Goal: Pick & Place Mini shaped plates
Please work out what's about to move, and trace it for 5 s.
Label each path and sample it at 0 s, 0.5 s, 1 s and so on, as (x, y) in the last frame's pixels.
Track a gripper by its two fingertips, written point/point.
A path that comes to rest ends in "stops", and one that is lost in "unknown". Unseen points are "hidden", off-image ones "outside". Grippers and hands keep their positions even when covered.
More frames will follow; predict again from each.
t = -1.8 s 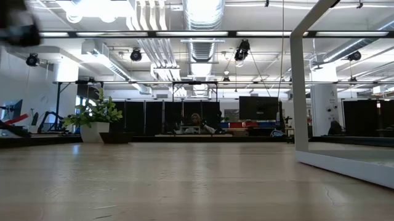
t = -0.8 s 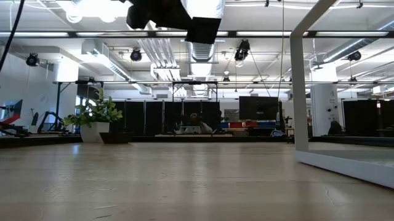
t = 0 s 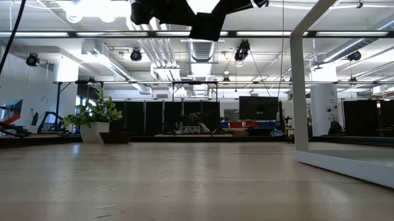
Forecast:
small dark plate: (207, 27) (208, 22) (209, 22) (209, 21) (255, 24) (332, 42) (388, 58) hidden hidden hidden hidden
robot's left gripper: (197, 23)/(197, 23) (199, 18)/(199, 18) (199, 17)/(199, 17) (198, 18)/(202, 14) (195, 3)/outside outside outside stops
robot's right gripper: (215, 14)/(216, 15) (215, 14)/(216, 14) (216, 14)/(216, 14) (217, 14)/(217, 14) (240, 19)/(240, 19) (338, 23)/(338, 23) outside outside outside outside outside

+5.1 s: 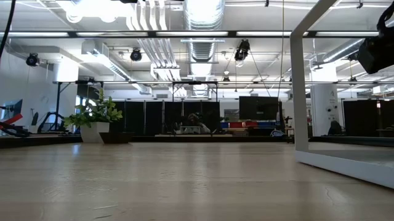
robot's left gripper: outside outside outside outside outside outside (174, 16)/(179, 11) (150, 62)/(156, 60) (125, 98)/(131, 98) (121, 118)/(127, 120) (116, 131)/(120, 134)
robot's right gripper: outside outside outside outside outside outside outside (334, 16)/(333, 24) (316, 8)/(315, 15) stops

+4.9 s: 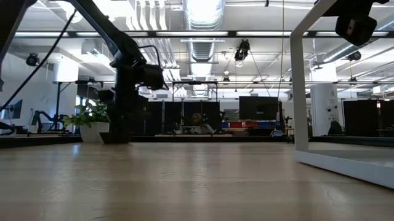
small dark plate: (116, 138) (128, 121) (141, 104) (157, 87) (191, 70) (219, 57) (223, 57) stops
robot's left gripper: (116, 130)/(120, 133) (118, 134)/(119, 135) (124, 126)/(124, 126) (156, 80)/(156, 80) (196, 50)/(196, 50) (208, 57)/(208, 57) stops
robot's right gripper: (316, 7)/(315, 14) (316, 7)/(315, 14) (316, 7)/(315, 14) (301, 9)/(301, 14) (292, 9)/(292, 14) (271, 12)/(274, 20) (252, 31)/(255, 37) (243, 47)/(246, 52) (242, 51)/(244, 54) stops

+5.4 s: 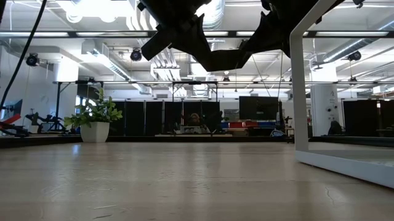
small dark plate: (225, 60) (226, 60) (226, 60) (238, 56) (294, 40) (350, 28) hidden hidden hidden hidden hidden
robot's left gripper: (209, 59)/(209, 59) (209, 58)/(209, 58) (211, 56)/(209, 60) (215, 36)/(214, 40) (191, 7)/(193, 10) outside stops
robot's right gripper: (243, 52)/(243, 52) (243, 52)/(243, 52) (243, 52)/(243, 52) (248, 56)/(249, 56) (294, 41)/(294, 41) outside outside outside outside outside outside

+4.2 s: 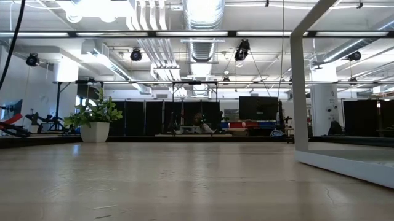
robot's right gripper: outside outside (337, 13)/(337, 18) (301, 55)/(304, 57) (297, 77)/(300, 78) (300, 105)/(307, 105) (296, 126)/(301, 126) (294, 135)/(299, 134) (293, 142)/(298, 142) (294, 139)/(297, 138) (293, 140)/(296, 139)

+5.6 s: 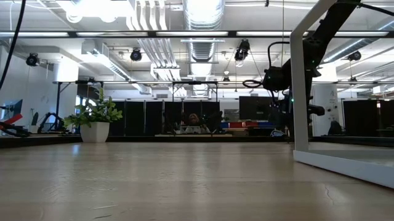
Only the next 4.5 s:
small dark plate: (298, 139) (299, 128) (316, 105) (367, 73) hidden hidden hidden hidden hidden hidden
robot's right gripper: (293, 141)/(294, 141) (294, 128)/(294, 128) (315, 101)/(315, 101) (371, 61)/(371, 61) outside outside outside outside outside outside

